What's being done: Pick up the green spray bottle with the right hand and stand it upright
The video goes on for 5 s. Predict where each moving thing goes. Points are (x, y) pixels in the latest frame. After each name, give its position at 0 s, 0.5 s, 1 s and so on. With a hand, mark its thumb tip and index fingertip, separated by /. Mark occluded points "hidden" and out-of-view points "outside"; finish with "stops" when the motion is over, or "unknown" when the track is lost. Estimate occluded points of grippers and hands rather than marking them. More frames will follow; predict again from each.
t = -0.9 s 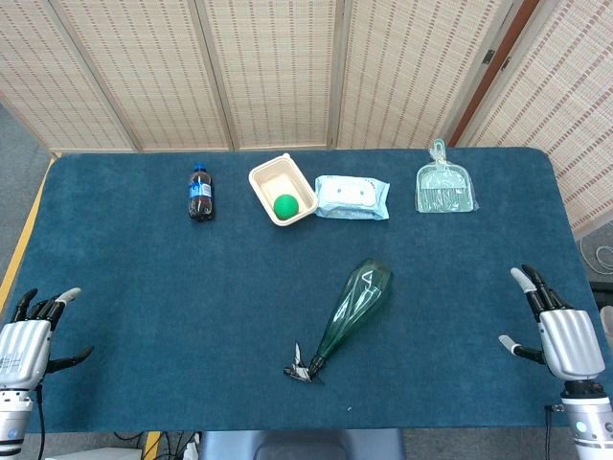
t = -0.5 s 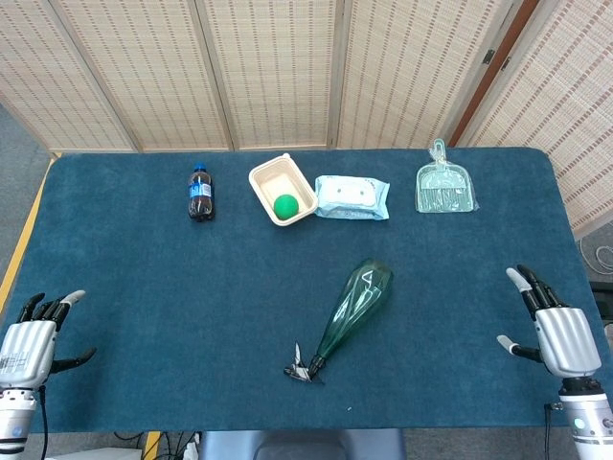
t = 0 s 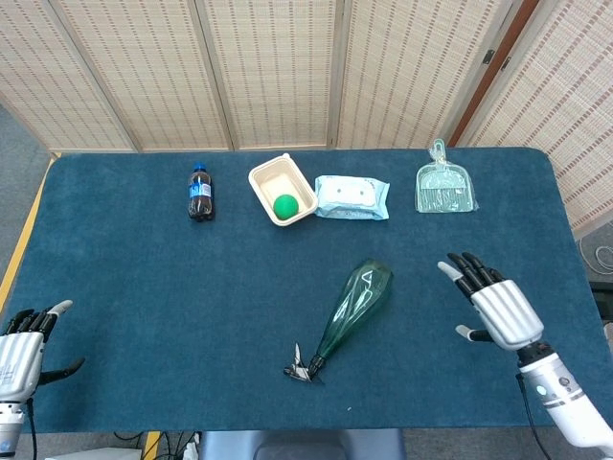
green spray bottle: (347, 313) (347, 313) (347, 313) (347, 313) (347, 313) (347, 313) (347, 313) (348, 313) (364, 297) (376, 284) (402, 276)
left robot hand: (83, 359)/(71, 303) (81, 361)/(67, 304) (76, 364)/(61, 308) (70, 367)/(53, 312) (64, 371)/(46, 316) (61, 373)/(44, 317) (59, 374)/(41, 319) (57, 375)/(39, 319) (60, 373)/(43, 317) (70, 370)/(55, 313) (75, 370)/(62, 313)
right robot hand: (458, 328)/(440, 264) (410, 321)/(384, 280) (370, 324)/(342, 295) (350, 329)/(320, 301) (340, 334)/(311, 308) (335, 340)/(306, 317) (332, 342)/(305, 323) (333, 340)/(312, 324) (348, 327)/(327, 302) (369, 303)/(362, 272) (393, 288)/(396, 259)

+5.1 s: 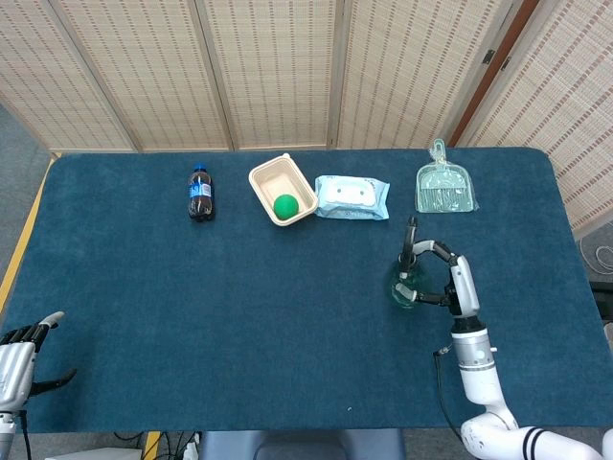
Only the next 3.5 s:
left robot hand: (76, 370)/(63, 313) (73, 374)/(58, 317) (71, 374)/(57, 318) (71, 375)/(57, 318) (72, 374)/(59, 318) (76, 371)/(63, 314) (85, 361)/(74, 304) (97, 350)/(86, 293)
right robot hand: (397, 286)/(402, 257) (408, 280)/(420, 251) (404, 283)/(415, 255) (398, 293)/(408, 255) (397, 304)/(412, 248) (411, 311)/(432, 246) (450, 322)/(463, 252) (488, 333)/(493, 262)

